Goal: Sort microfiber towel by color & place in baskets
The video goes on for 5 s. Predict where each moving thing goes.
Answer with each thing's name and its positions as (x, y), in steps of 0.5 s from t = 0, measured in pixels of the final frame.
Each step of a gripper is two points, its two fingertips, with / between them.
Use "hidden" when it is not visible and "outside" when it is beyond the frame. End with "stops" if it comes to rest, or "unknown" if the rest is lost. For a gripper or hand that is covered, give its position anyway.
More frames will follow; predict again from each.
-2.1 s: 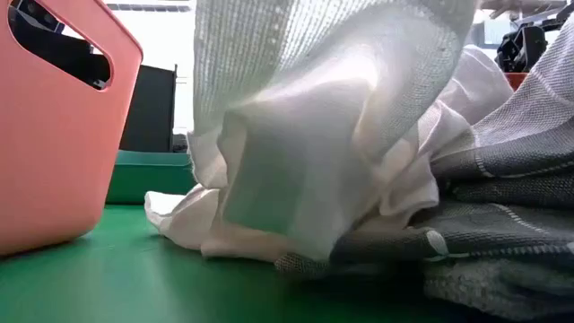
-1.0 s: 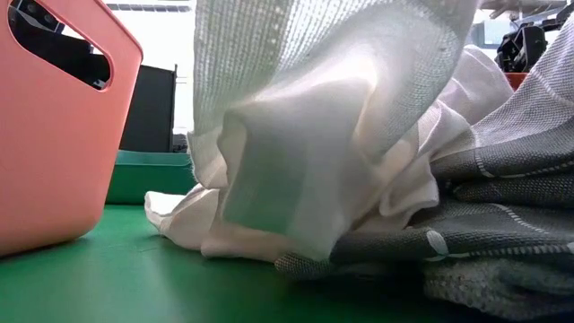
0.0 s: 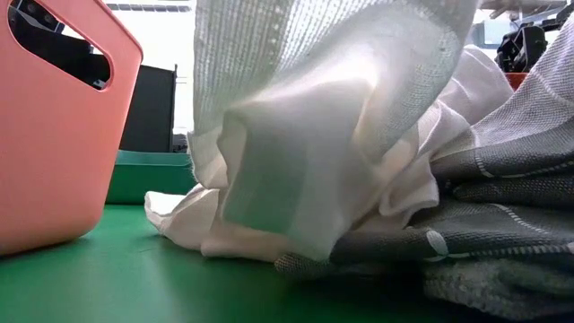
left gripper: (112, 90)/(108, 94) (112, 90)/(108, 94) (118, 95)/(110, 100) (123, 102)/(109, 106) (112, 98)/(98, 100) (112, 94)/(97, 97) outside outside outside outside outside
right gripper: (504, 74)/(520, 74) (504, 74)/(520, 74) (488, 67)/(511, 73) (465, 58)/(498, 72) (457, 57)/(494, 70) (433, 55)/(472, 61) (424, 60)/(458, 65) (418, 63)/(446, 67) (409, 63)/(428, 67) (404, 63)/(417, 67) outside

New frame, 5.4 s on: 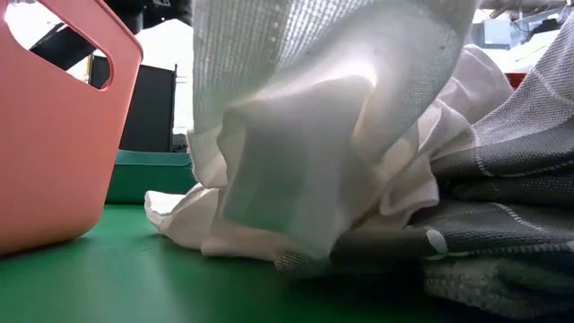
dark gray towel: hidden hidden hidden hidden (159, 97) (157, 136) (155, 150) (153, 157) (156, 160) (161, 160) (161, 160)
left gripper: (247, 76)/(229, 76) (247, 76)/(229, 76) outside outside (176, 50)/(184, 51) (170, 111)/(179, 111) (148, 138)/(160, 138) (145, 160)/(159, 160) (161, 172)/(176, 172) (172, 153)/(196, 151) (190, 108)/(212, 103)

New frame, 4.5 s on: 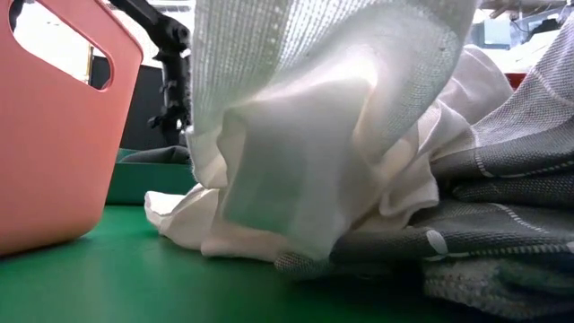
left gripper: (172, 153)/(196, 151) (190, 108)/(212, 103) (177, 148)/(197, 145) (176, 151)/(186, 151) (177, 144)/(184, 144) (160, 162)/(167, 162) (156, 175)/(165, 175) (164, 153)/(180, 152) (176, 115)/(194, 111) (196, 74)/(213, 69) (206, 62)/(224, 58)

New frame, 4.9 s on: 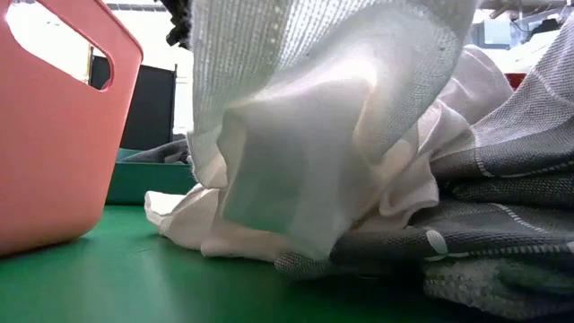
left gripper: (206, 63)/(224, 58) (205, 61)/(222, 57) (202, 56)/(220, 52) (204, 50)/(221, 47) (210, 65)/(225, 61) (220, 81)/(233, 76) (242, 58)/(251, 56) (251, 54)/(260, 52) (251, 90)/(265, 90) (260, 117)/(269, 117) (256, 108)/(263, 108)

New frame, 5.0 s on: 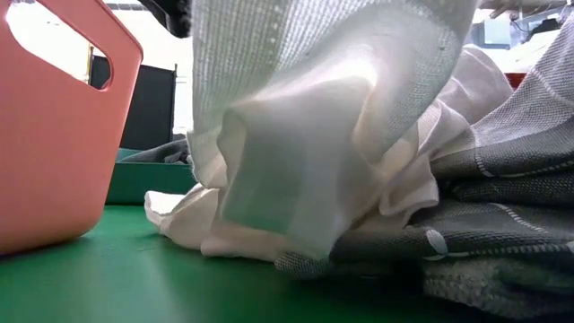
white towel with red checks: hidden hidden (170, 128) (175, 126) (186, 79) (139, 96) (123, 84) (150, 99) (144, 98) (128, 92) (121, 90)
left gripper: (256, 108)/(263, 108) (238, 49)/(245, 49) (191, 90)/(198, 89) (186, 116)/(193, 113) outside outside outside outside outside outside outside

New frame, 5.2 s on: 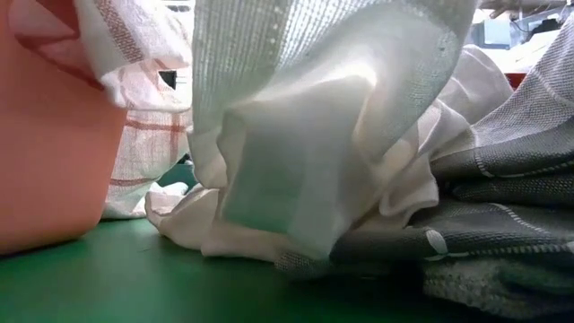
white towel with red checks: (121, 90) (117, 90) (117, 90) (117, 90) (117, 90) (117, 90) (117, 90) (121, 78) (121, 57) (110, 52) (99, 48)
pink plastic basket: (58, 124) (58, 124) (58, 124) (58, 124) (58, 124) (58, 124) (58, 124) (62, 124) (67, 125) (70, 125) (72, 126)
left gripper: outside outside outside outside outside (152, 112)/(170, 117) (151, 114)/(164, 117) (143, 91)/(152, 93) (135, 58)/(143, 61) outside outside

